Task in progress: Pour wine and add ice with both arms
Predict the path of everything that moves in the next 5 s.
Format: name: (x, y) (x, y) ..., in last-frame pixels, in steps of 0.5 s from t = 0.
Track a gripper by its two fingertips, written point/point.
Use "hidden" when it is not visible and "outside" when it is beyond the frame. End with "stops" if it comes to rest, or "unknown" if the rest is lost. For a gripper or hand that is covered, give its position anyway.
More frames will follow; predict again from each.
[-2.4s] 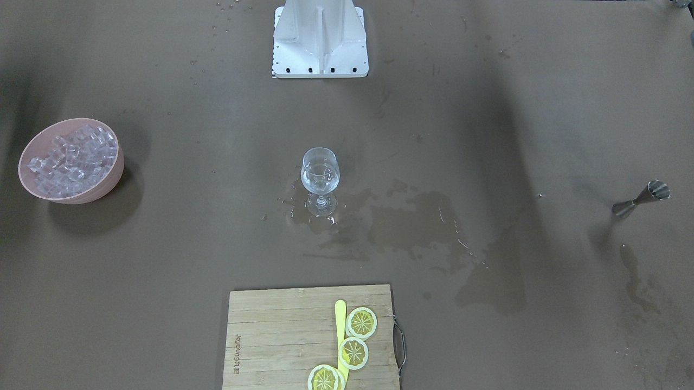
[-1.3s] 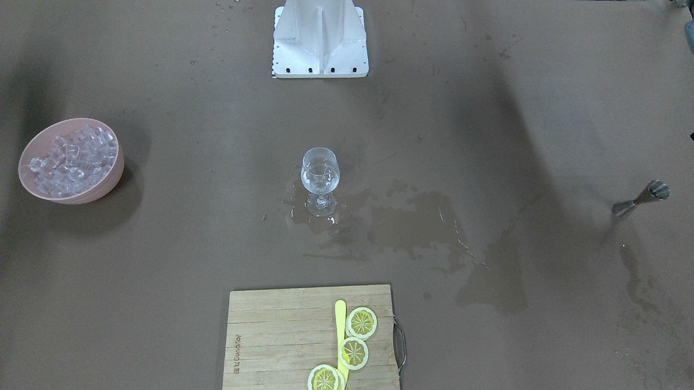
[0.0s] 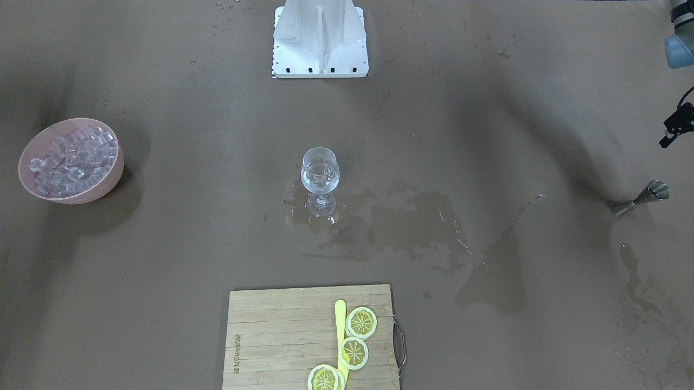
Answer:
robot's left gripper: outside/(662, 147) (685, 161)/(649, 152) (678, 176)/(642, 166) (662, 178)/(628, 166) (660, 187)/(625, 175) (655, 197)/(620, 185) (650, 197)/(616, 185) (646, 197)/(612, 185) (645, 196)/(612, 184) (656, 201)/(620, 190) (655, 204)/(619, 194)
robot's right gripper: outside (33, 156)/outside (58, 159)/(17, 156) (79, 160)/(44, 156) (88, 173)/(54, 169) (87, 183)/(58, 180) (81, 183)/(57, 181) (83, 181)/(56, 179) (93, 178)/(65, 174) (92, 170)/(73, 168) (86, 167)/(75, 166)

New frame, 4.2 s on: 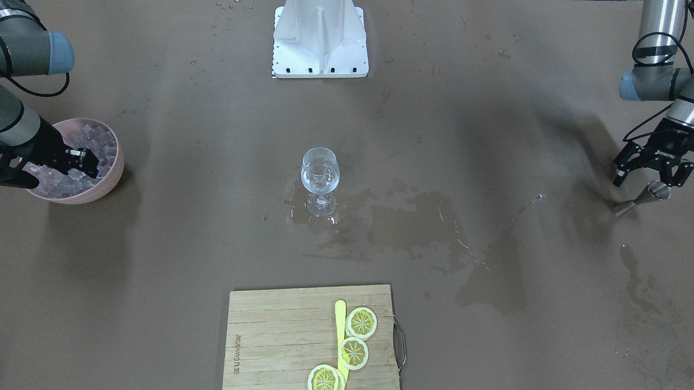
steel jigger: (641, 199) (641, 199) (641, 199) (641, 199) (641, 199) (641, 199) (642, 199) (640, 202) (637, 206) (634, 211) (624, 217)
clear ice cube: (75, 174) (75, 174) (75, 174) (75, 174) (75, 174) (75, 174) (74, 174) (69, 173) (62, 171) (55, 168) (48, 167)
robot's left gripper: (650, 198)/(615, 186) (658, 202)/(622, 192) (652, 206)/(617, 196) (649, 206)/(617, 197) (651, 208)/(622, 201) (649, 210)/(624, 204) (645, 210)/(626, 206) (642, 213)/(629, 210) (638, 213)/(629, 211) (631, 219)/(623, 217) (619, 228)/(610, 225)
robot's right gripper: (95, 175)/(69, 172) (86, 168)/(76, 166) (87, 168)/(74, 166) (87, 169)/(72, 167) (85, 169)/(73, 168) (86, 172)/(64, 169) (83, 174)/(68, 172) (79, 174)/(69, 173) (70, 175)/(60, 174) (67, 171)/(57, 169) (54, 163)/(43, 162)

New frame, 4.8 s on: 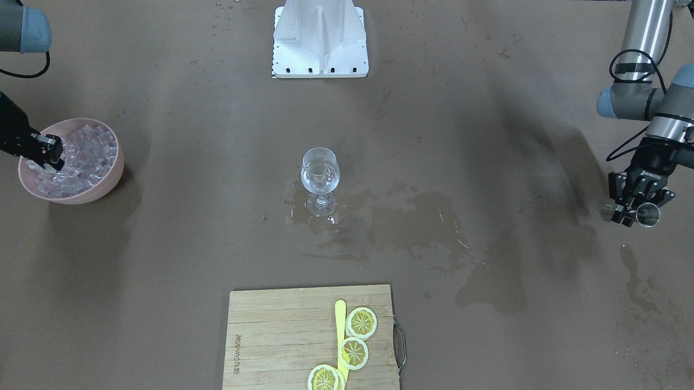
steel jigger: (632, 213) (615, 220) (598, 227) (582, 233) (528, 224) (472, 213) (418, 201) (389, 185) (379, 182) (370, 178) (363, 174)
clear ice cube: (51, 167) (44, 166) (37, 166) (30, 166) hidden hidden hidden hidden hidden hidden hidden
robot's left gripper: (625, 226)/(616, 223) (612, 228)/(604, 224) (597, 237)/(588, 232) (573, 250)/(563, 245) (533, 245)/(523, 239) (450, 235)/(440, 229) (415, 225)/(405, 218) (389, 208)/(380, 203) (376, 199)/(369, 195) (371, 199)/(365, 196) (360, 190)/(356, 188)
robot's right gripper: (61, 167)/(51, 166) (49, 162)/(38, 161) (49, 162)/(38, 160) (41, 164)/(30, 163) (31, 161)/(20, 160) (13, 147)/(2, 145) outside stops

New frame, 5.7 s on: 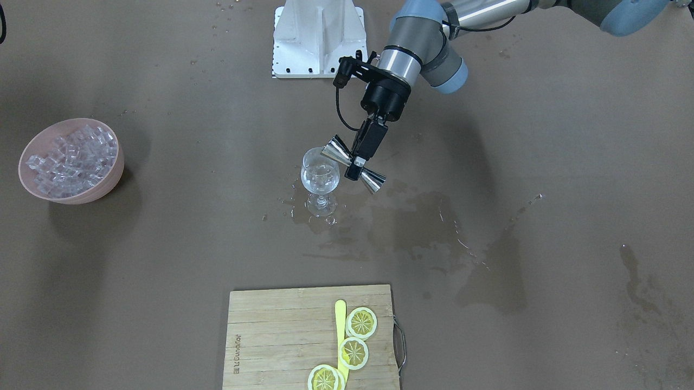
steel jigger: (354, 165) (354, 164) (355, 163) (356, 163) (358, 163) (349, 153) (382, 161) (435, 178) (489, 195) (545, 202) (602, 207)
clear ice cube: hidden hidden hidden hidden (11, 143) (34, 145) (85, 146) (148, 146) (210, 147) (251, 147) (289, 146)
robot's left gripper: (351, 181)/(349, 181) (355, 182)/(353, 183) (354, 180)/(353, 181) (355, 180)/(356, 182) (355, 179)/(356, 181) (345, 169)/(344, 170) (355, 163)/(349, 162) (412, 190)/(402, 188) (487, 221)/(475, 218) (546, 245)/(534, 242) (617, 236)/(605, 234)
robot's right gripper: outside outside outside (2, 138)/outside (19, 142)/(7, 140) (42, 144)/(30, 143) (95, 144)/(82, 143) (154, 142)/(141, 142) (219, 148)/(206, 148) (281, 151)/(268, 152) (314, 150)/(302, 151)

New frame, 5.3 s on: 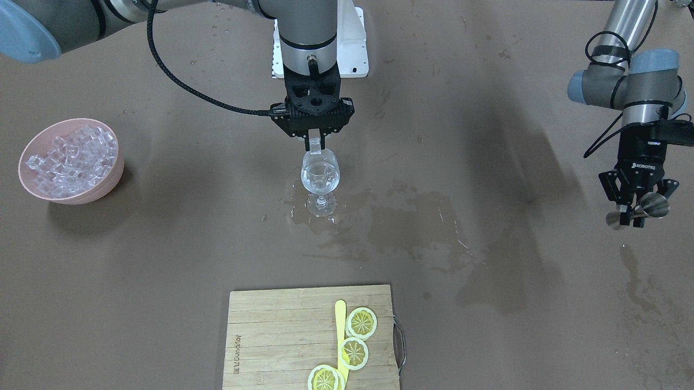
steel jigger: (640, 210) (649, 208) (658, 207) (658, 206) (648, 206) (638, 206) (633, 207) (627, 208) stops
clear ice cube: (314, 145) (317, 158) (319, 171) (320, 178) stops
robot's left gripper: (637, 228)/(626, 226) (645, 225)/(635, 223) (656, 223)/(646, 222) (663, 222)/(653, 221) (652, 222)/(642, 221) (634, 222)/(625, 221) (626, 222)/(617, 221) (624, 222)/(615, 221) (630, 223)/(614, 221) (643, 216)/(604, 212) (654, 202)/(614, 198)
robot's right gripper: (321, 149)/(309, 151) (323, 150)/(308, 152) (322, 152)/(290, 156) (215, 156)/(173, 159) (114, 152)/(57, 157) (3, 160)/outside outside outside outside stops

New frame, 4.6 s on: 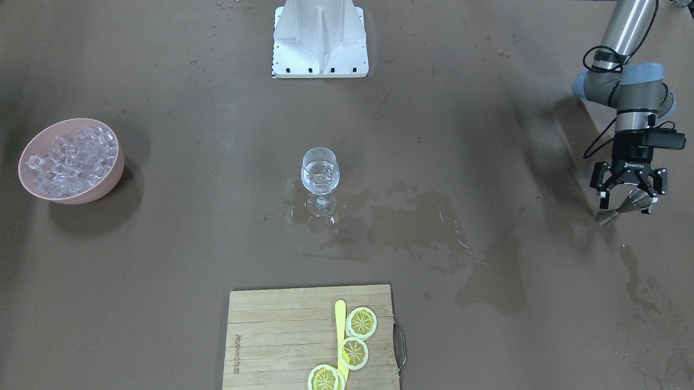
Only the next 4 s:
robot's left gripper: (645, 214)/(605, 210) (656, 194)/(616, 190) (661, 173)/(623, 166) outside/(659, 177) outside outside outside outside outside

